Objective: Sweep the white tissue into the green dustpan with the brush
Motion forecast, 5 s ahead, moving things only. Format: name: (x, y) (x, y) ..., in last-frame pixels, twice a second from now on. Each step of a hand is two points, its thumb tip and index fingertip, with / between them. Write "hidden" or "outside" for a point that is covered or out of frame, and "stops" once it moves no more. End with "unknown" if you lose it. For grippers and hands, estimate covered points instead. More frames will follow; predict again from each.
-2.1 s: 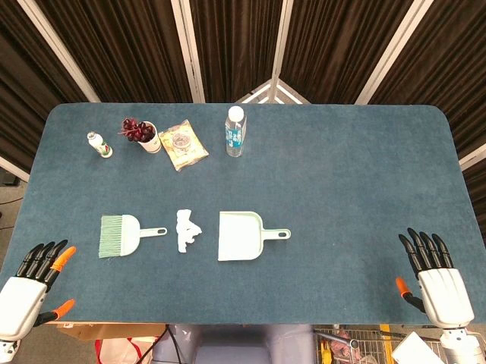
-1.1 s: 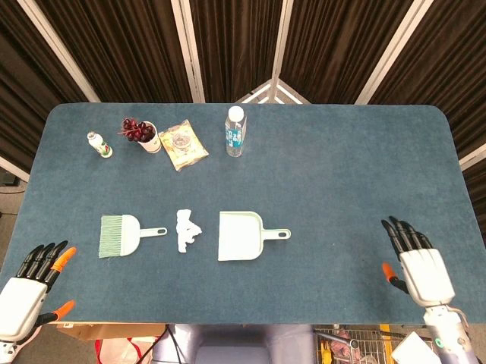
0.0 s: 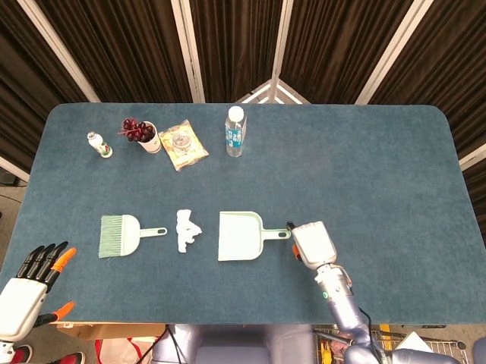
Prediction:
green dustpan: (248, 236) (248, 236) (248, 236) (248, 236) (249, 233) (252, 230) (255, 229) (257, 230) (260, 231) stops
left robot hand: (73, 303)/(75, 249) (74, 303)/(77, 249) (75, 302)/(77, 249) (75, 302)/(78, 249) (77, 301)/(80, 247) (92, 279)/(97, 233) (112, 245)/(121, 214) (130, 236)/(137, 209) (143, 239)/(147, 211) (147, 242)/(150, 215) (147, 243)/(150, 217)
right robot hand: (294, 246)/(289, 224) (286, 241)/(280, 220) (284, 243)/(279, 222) (282, 244)/(277, 223) (279, 243)/(276, 223) (283, 239)/(280, 220) (286, 237)/(283, 218) (288, 237)/(283, 217) (291, 235)/(286, 215) stops

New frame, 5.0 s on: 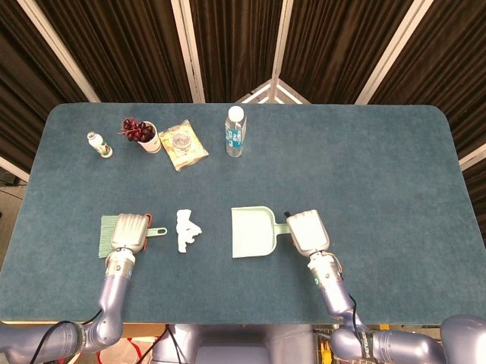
green hand brush: (128, 235) (133, 231) (148, 226) (163, 224) (193, 230) (219, 231) (226, 223) (201, 214) (205, 220) (230, 228) (249, 226)
long white tissue piece: (183, 231) (183, 231) (183, 231) (183, 231) (187, 231) (205, 232) (208, 233) (208, 233) (211, 234) (226, 238) (249, 239)
crumpled white tissue wad: (191, 231) (191, 231) (191, 231) (191, 231) hidden hidden hidden (226, 239) (229, 239) (239, 241) (259, 244)
left robot hand: (147, 243)/(150, 217) (150, 239)/(153, 218) (159, 234)/(161, 215) (172, 232)/(173, 215) (202, 237)/(204, 222) (229, 239)/(230, 225) (232, 233)/(234, 219) (207, 224)/(210, 209) (211, 229)/(213, 216) (236, 239)/(238, 225) (254, 241)/(257, 226)

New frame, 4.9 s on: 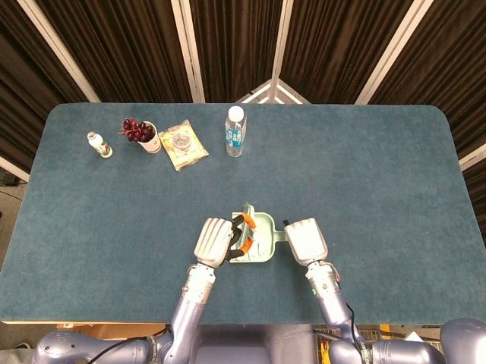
green hand brush: (246, 227) (259, 224) (253, 217) (238, 200) (226, 193) (207, 194) (179, 219) (171, 236) (180, 247) stops
green dustpan: (260, 237) (260, 238) (260, 237) (264, 224) (279, 209) (283, 206) stops
long white tissue piece: (246, 239) (256, 238) (254, 237) (254, 221) (274, 199) (278, 194) stops
crumpled white tissue wad: (257, 244) (264, 244) (262, 242) (263, 228) (280, 210) (283, 206) stops
left robot hand: (251, 240)/(254, 226) (262, 241)/(266, 227) (254, 235)/(259, 220) (237, 222)/(244, 205) (224, 214)/(231, 197) (206, 212)/(215, 197) (184, 224)/(193, 208) (171, 237)/(184, 210) (161, 240)/(178, 190) (117, 269)/(126, 215) (67, 298)/(70, 243)
right robot hand: (292, 243)/(286, 223) (291, 244)/(285, 224) (291, 243)/(285, 223) (291, 239)/(284, 216) (293, 233)/(281, 211) (305, 235)/(295, 202) (315, 239)/(304, 199) (323, 238)/(314, 194) (339, 234)/(331, 189) (375, 238)/(375, 197) (413, 262)/(421, 219)

